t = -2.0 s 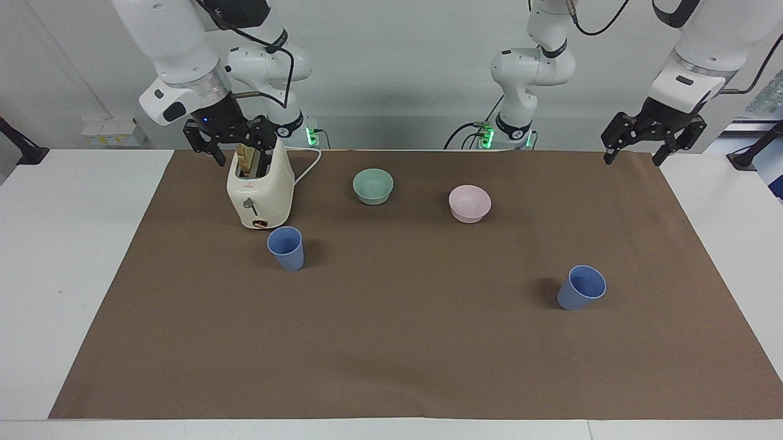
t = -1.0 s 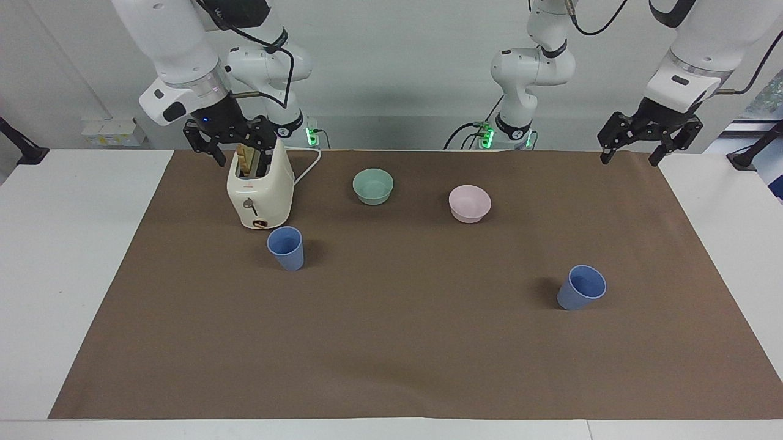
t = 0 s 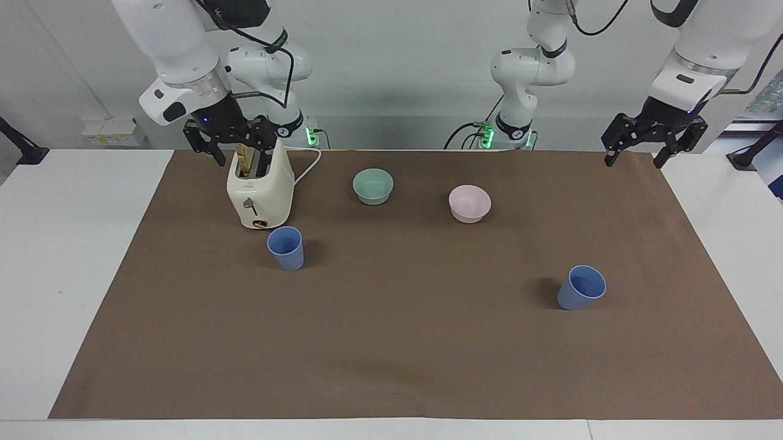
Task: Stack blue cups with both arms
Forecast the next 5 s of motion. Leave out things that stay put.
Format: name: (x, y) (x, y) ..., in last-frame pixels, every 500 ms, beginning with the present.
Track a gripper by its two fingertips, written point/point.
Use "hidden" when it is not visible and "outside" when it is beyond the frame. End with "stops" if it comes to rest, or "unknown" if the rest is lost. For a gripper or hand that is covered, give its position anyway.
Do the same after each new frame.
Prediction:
blue cup: (581, 287) (581, 287) (581, 287) (581, 287) (581, 287) (581, 287) (581, 287) (578, 287) (531, 278) (464, 262) (432, 255)
robot's left gripper: (610, 164)/(656, 164) (612, 164)/(658, 165) (612, 165)/(658, 166) (613, 165)/(658, 166) (609, 196)/(654, 197) (608, 256)/(649, 256) (593, 286)/(630, 286) (595, 286)/(601, 286) (565, 279)/(567, 279) (475, 261)/(477, 261) (438, 252)/(442, 253)

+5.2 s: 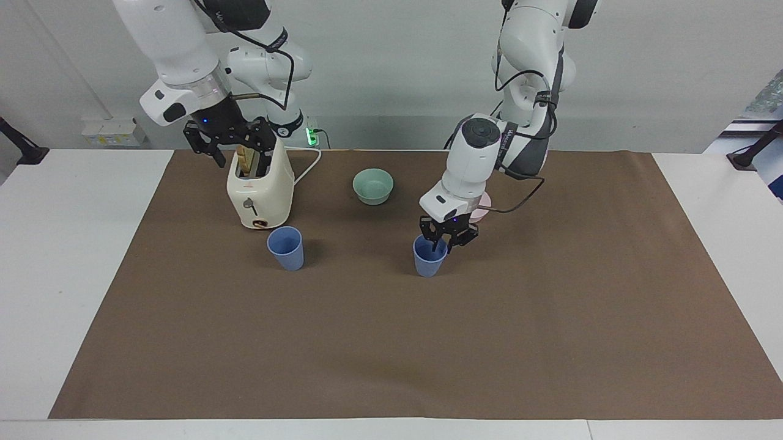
blue cup: (286, 248) (286, 248) (286, 248) (286, 248) (286, 248) (291, 251) (318, 245) (358, 233) (409, 227) (431, 234) (431, 248)
robot's left gripper: (435, 251)/(446, 253) (459, 237)/(495, 240) (553, 209)/(594, 212) (601, 174)/(645, 176) (596, 165)/(640, 168) stops
robot's right gripper: (225, 164)/(267, 162) (226, 171)/(268, 170) (237, 212)/(276, 210) (245, 235)/(280, 234) (255, 252)/(283, 251) (273, 254)/(275, 254) (288, 246)/(290, 245) (341, 234)/(342, 234) (393, 226)/(394, 226) (413, 234)/(414, 234) (413, 241)/(418, 241)

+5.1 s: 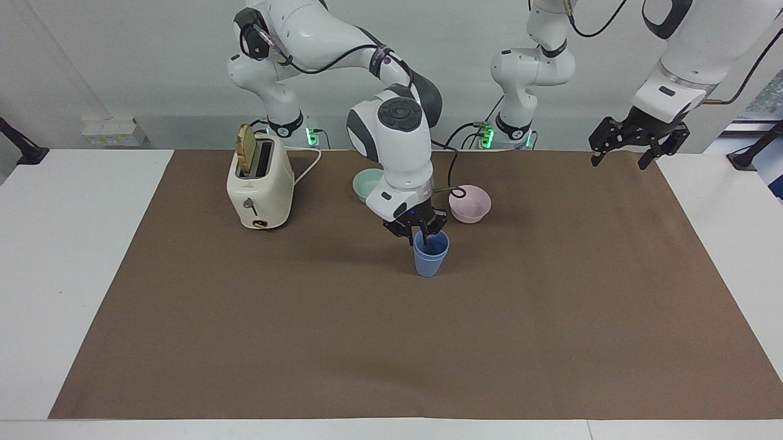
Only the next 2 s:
robot's right gripper: (411, 243)/(423, 242) (367, 235)/(406, 236) (260, 178)/(306, 177) (196, 181)/(242, 180) (205, 178)/(251, 176)

